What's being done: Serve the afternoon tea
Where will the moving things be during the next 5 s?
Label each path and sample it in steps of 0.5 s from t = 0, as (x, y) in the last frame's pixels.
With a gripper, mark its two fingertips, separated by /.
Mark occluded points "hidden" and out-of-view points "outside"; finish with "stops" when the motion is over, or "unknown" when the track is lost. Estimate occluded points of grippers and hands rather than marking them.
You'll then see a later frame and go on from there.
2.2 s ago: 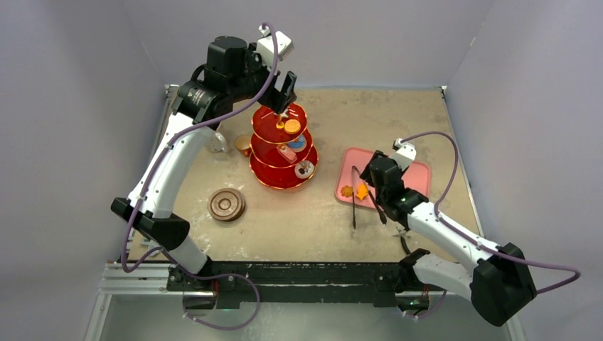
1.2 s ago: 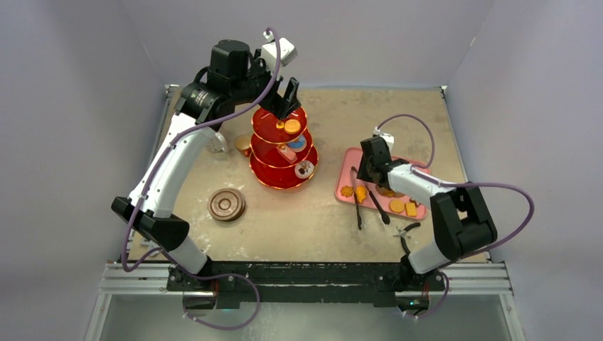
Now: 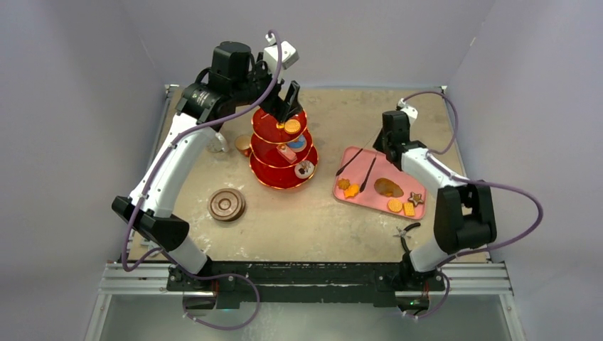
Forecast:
black-tipped metal tongs: (365, 162) (405, 163) (393, 155) (360, 144) (380, 114) (384, 116) (374, 117) (368, 118) (365, 115) (366, 109) (378, 110)
pink tray: (381, 183) (381, 182) (383, 177) (367, 169) stops
brown croissant: (388, 187) (388, 187) (390, 182) (377, 170) stops
round orange cracker: (395, 205) (395, 205) (398, 197) (390, 181) stops
rectangular orange biscuit: (409, 209) (409, 209) (412, 199) (402, 179) stops
star-shaped cookie: (416, 199) (416, 198) (417, 189) (402, 167) stops
robot's left gripper: (283, 89)/(302, 108) (286, 91)/(304, 110) (286, 91)/(304, 111) (285, 92)/(303, 111) (323, 96)/(336, 123) (345, 123)/(355, 147) (355, 132)/(360, 145) (352, 135)/(354, 140) (349, 129)/(350, 135) (347, 129)/(349, 135) (334, 119)/(343, 141)
robot's right gripper: (383, 143)/(383, 143) (426, 157)/(426, 157) (414, 154)/(414, 154) (377, 142)/(377, 142) (401, 105)/(401, 105) (405, 96)/(405, 96) (387, 97)/(387, 97) (381, 97)/(383, 97) (358, 115)/(377, 107) (351, 121)/(357, 117) (368, 107)/(368, 107)

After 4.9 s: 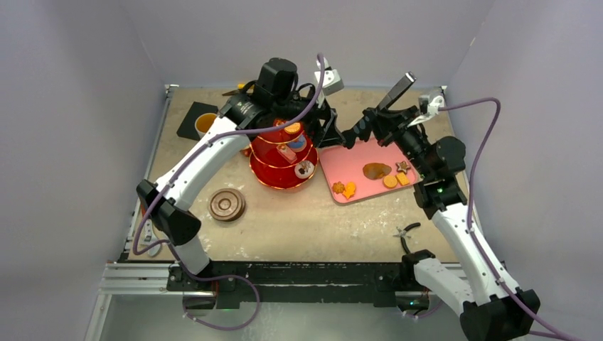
black-tipped metal tongs: (378, 110) (381, 111) (382, 114) (379, 117) (377, 117) (369, 98) (367, 96) (366, 95) (363, 91) stops
robot's left gripper: (338, 119)/(346, 141) (330, 132)/(335, 151) (317, 110)/(327, 136) (334, 137)/(332, 160) (343, 148)/(341, 152) (336, 141)/(336, 142) (333, 140)/(333, 142) (332, 139)/(331, 140) (332, 135)/(332, 136) (330, 136)/(330, 137) (331, 128)/(330, 134)
robot's right gripper: (365, 109)/(366, 108) (370, 105)/(370, 105) (372, 108)/(372, 108) (366, 109)/(367, 108) (361, 107)/(362, 107) (343, 132)/(359, 110) (351, 139)/(359, 111) (353, 122)/(356, 92) (337, 107)/(342, 81) (334, 108)/(340, 88) (338, 107)/(340, 100)

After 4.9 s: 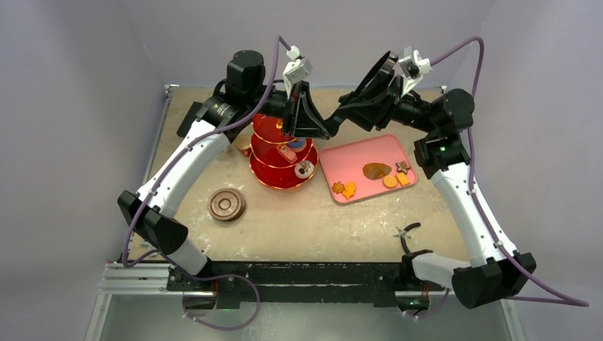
black-tipped metal tongs: (360, 93) (367, 112) (374, 135) (370, 148) (361, 162) (363, 165) (363, 168) (362, 166) (371, 158) (366, 155) (352, 160)
robot's left gripper: (331, 131)/(330, 135) (323, 109)/(330, 134) (284, 84)/(306, 111) (277, 88)/(300, 113) stops
robot's right gripper: (338, 107)/(340, 98) (345, 100)/(348, 95) (361, 138)/(366, 137) (365, 147)/(370, 148) (352, 163)/(362, 164) (356, 166)/(368, 169) (354, 170)/(367, 174) (354, 167)/(363, 170) (364, 157)/(371, 159) (360, 159)/(367, 161) (346, 157)/(353, 157)

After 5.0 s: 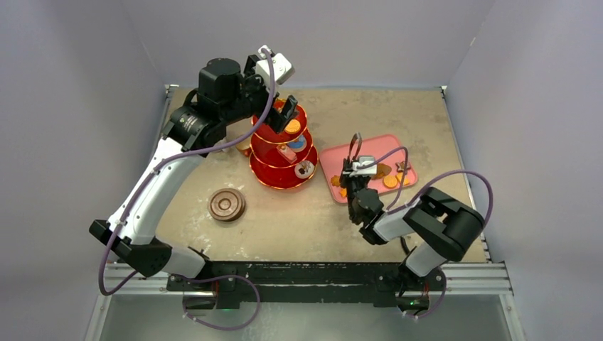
black-tipped metal tongs: (351, 160) (344, 161) (338, 162) (336, 165) (338, 168) (340, 169) (342, 167) stops
robot's left gripper: (274, 85)/(297, 112) (279, 88)/(301, 116) (318, 112)/(333, 140) (332, 123)/(344, 151) (332, 123)/(344, 150) (311, 95)/(330, 124) (294, 83)/(316, 111) stops
robot's right gripper: (345, 158)/(352, 157) (336, 157)/(345, 155) (327, 160)/(335, 156) (323, 161)/(334, 155) (326, 161)/(340, 154) (331, 166)/(349, 161) (334, 164)/(352, 161) (332, 161)/(347, 157) (333, 164)/(347, 162) stops

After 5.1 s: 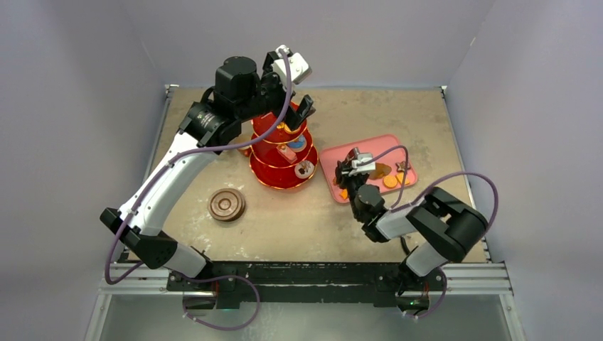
robot's right gripper: (339, 160)/(348, 159) (338, 146)/(347, 144) (335, 161)/(350, 159) (336, 165)/(350, 163) (336, 165)/(347, 163) (339, 161)/(349, 160) (340, 157)/(348, 156) (337, 162)/(349, 161) (335, 163)/(351, 162) (335, 166)/(350, 164) (330, 166)/(345, 165)

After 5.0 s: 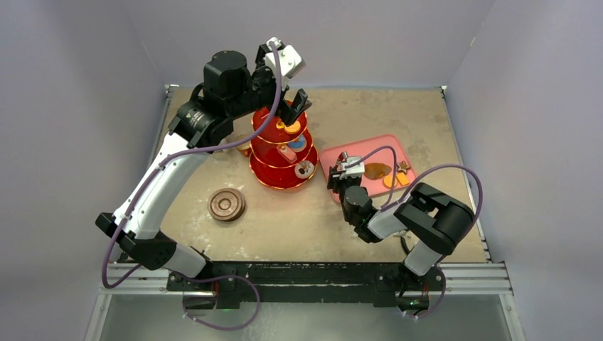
black-tipped metal tongs: (337, 170) (337, 170) (340, 160) (341, 128) (320, 114) (295, 116) (292, 118) (310, 121) (356, 126) (383, 141) (395, 152)
flower-shaped orange cookie: hidden hidden hidden (329, 130) (305, 120) (281, 127) (278, 132) stops
robot's left gripper: (288, 74)/(311, 102) (288, 74)/(311, 102) (287, 72)/(310, 101) (263, 62)/(289, 85) (258, 61)/(285, 83) (257, 61)/(285, 83) (258, 61)/(285, 83) (258, 60)/(286, 82) stops
robot's right gripper: (330, 167)/(344, 165) (332, 166)/(343, 165) (336, 160)/(347, 159) (333, 119)/(345, 118) (304, 96)/(316, 91) (282, 113)/(293, 107) (276, 117)/(290, 109) (281, 117)/(296, 109) (344, 119)/(359, 118) (382, 139)/(395, 143) (389, 151)/(401, 156)

